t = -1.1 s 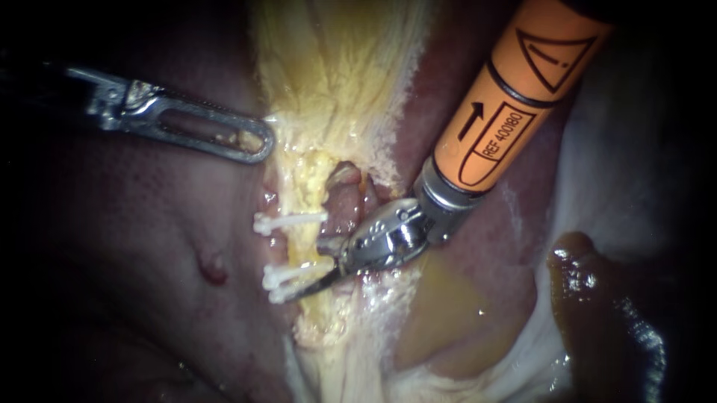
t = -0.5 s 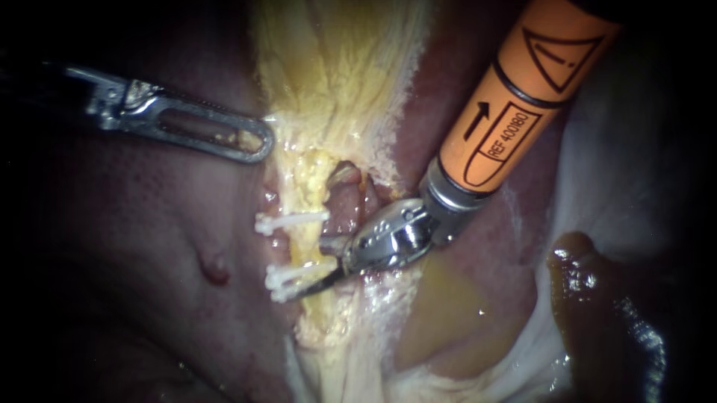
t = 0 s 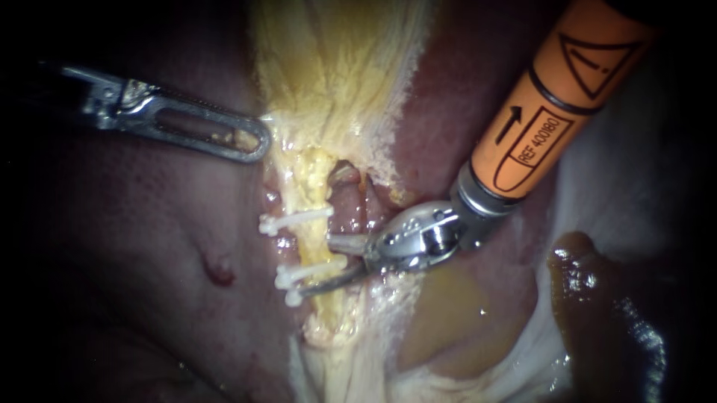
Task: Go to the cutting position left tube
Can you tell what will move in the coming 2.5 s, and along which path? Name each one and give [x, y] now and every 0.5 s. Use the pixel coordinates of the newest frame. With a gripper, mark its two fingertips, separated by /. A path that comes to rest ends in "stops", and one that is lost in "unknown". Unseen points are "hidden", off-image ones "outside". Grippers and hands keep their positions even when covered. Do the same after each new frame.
right gripper: [299, 294]/[315, 237] [312, 282]/[324, 228] [306, 282]/[310, 231] [280, 287]/[280, 234] [253, 289]/[248, 236] [240, 286]/[236, 235]

